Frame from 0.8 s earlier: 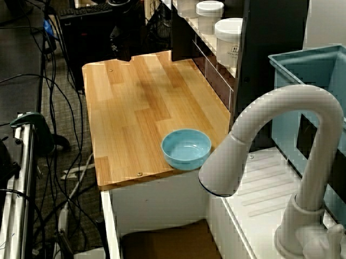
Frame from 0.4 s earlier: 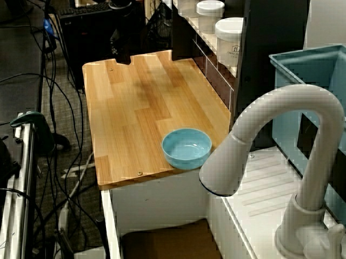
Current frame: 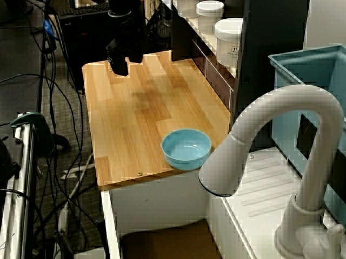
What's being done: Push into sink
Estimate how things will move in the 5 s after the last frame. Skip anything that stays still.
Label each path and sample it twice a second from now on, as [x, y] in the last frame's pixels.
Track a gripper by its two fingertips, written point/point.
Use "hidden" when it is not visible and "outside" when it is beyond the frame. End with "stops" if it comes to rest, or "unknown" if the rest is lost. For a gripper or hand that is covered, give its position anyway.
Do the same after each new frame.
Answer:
light blue bowl: [187, 149] [187, 149] [187, 149] [187, 149] [187, 149] [187, 149] [187, 149] [186, 153] [187, 178] [190, 209] [191, 227]
black robot gripper: [119, 74]/[125, 75] [134, 82]/[139, 82] [148, 89]/[153, 90] [162, 97]/[167, 97] [170, 109]/[175, 109] [176, 122]/[182, 122] [180, 131]/[186, 131] [180, 136]/[186, 136] [169, 144]/[175, 144] [156, 152]/[162, 154] [144, 157]/[150, 158]

